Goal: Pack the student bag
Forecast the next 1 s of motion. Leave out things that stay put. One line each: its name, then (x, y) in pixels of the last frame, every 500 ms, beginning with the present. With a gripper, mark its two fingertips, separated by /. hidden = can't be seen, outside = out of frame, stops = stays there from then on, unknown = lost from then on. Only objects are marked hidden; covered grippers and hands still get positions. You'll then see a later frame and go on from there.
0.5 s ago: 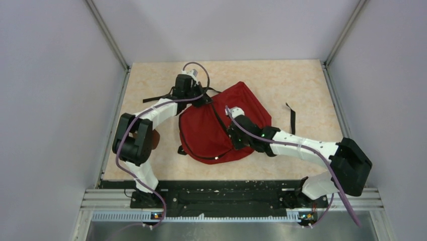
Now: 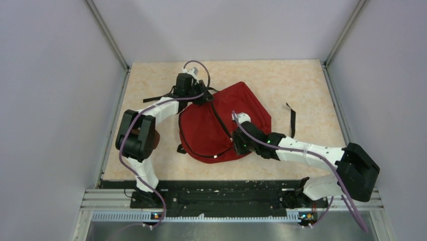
robot's left gripper: (209, 99)/(214, 97) (190, 84)/(205, 81) (145, 101)/(164, 94)
robot's right gripper: (234, 149)/(239, 147) (237, 129)/(254, 123) (280, 104)/(300, 106)

